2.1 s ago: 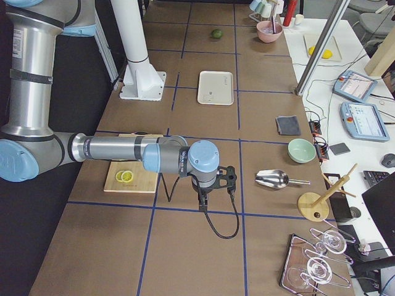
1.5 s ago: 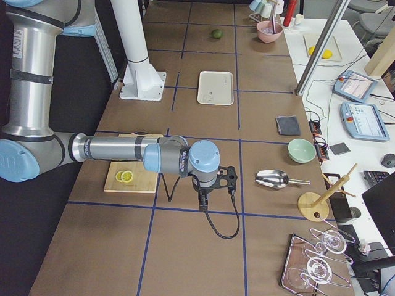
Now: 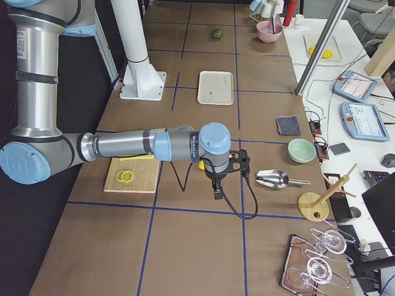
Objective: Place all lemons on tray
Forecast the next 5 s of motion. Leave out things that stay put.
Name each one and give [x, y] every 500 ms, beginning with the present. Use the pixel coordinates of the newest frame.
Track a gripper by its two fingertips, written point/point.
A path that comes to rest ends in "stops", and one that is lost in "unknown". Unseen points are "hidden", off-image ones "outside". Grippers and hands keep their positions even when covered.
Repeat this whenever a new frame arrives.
yellow lemon: [207, 163] [207, 163] [207, 163] [207, 163] [207, 163] [207, 162] [209, 155] [212, 144] [220, 117] [217, 103] [214, 89]
robot's left gripper: outside outside [227, 0]/[227, 5] [228, 2]/[227, 7] [228, 3]/[227, 8] [227, 4]/[226, 9] [226, 10]/[225, 15] [225, 17]/[224, 23] [221, 23]/[220, 29] [217, 28]/[216, 34] [217, 30]/[216, 36]
robot's right gripper: [216, 172]/[218, 194] [222, 155]/[223, 175] [222, 143]/[221, 160] [212, 148]/[213, 163] [207, 153]/[209, 167] [206, 155]/[208, 168] [208, 155]/[209, 165] [212, 139]/[213, 149] [220, 111]/[221, 122] [224, 89]/[225, 99] [215, 77]/[216, 85]

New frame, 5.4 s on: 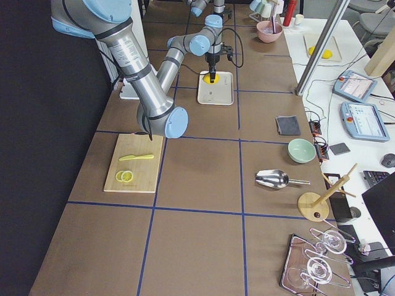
yellow lemon: [211, 78] [213, 82] [215, 87] [218, 93] stops
green lemon: hidden hidden hidden [212, 31] [211, 51] [210, 70] hidden hidden hidden hidden hidden
robot's left gripper: [217, 32]/[217, 36] [218, 30]/[217, 34] [215, 24]/[216, 28] [213, 30]/[214, 34] [204, 49]/[206, 54] [210, 67]/[212, 73] [214, 74]/[216, 80] [216, 74]/[218, 80] [220, 65]/[222, 73] [222, 41]/[222, 50] [226, 17]/[224, 24]
robot's right gripper: [211, 75]/[212, 83] [213, 79]/[214, 86] [217, 88]/[218, 95] [219, 90]/[220, 97] [226, 77]/[227, 87] [230, 83]/[231, 95] [228, 98]/[230, 111] [226, 104]/[229, 118] [224, 122]/[228, 136] [217, 158]/[222, 176] [212, 176]/[217, 196]

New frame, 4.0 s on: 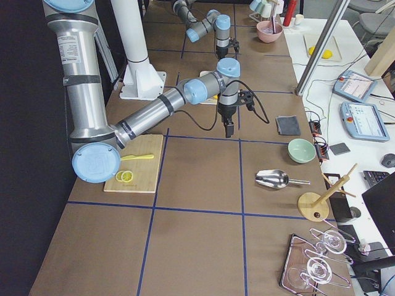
robot's left gripper: [220, 65]/[222, 73] [222, 41]/[222, 49] [226, 17]/[224, 24] outside/[221, 5] outside stops
robot's right gripper: [224, 122]/[228, 137] [217, 159]/[222, 177] [212, 176]/[217, 196] [214, 175]/[219, 195] [214, 173]/[219, 194] [215, 174]/[219, 194] [217, 173]/[221, 193] [217, 179]/[220, 201] [216, 182]/[219, 204] stops

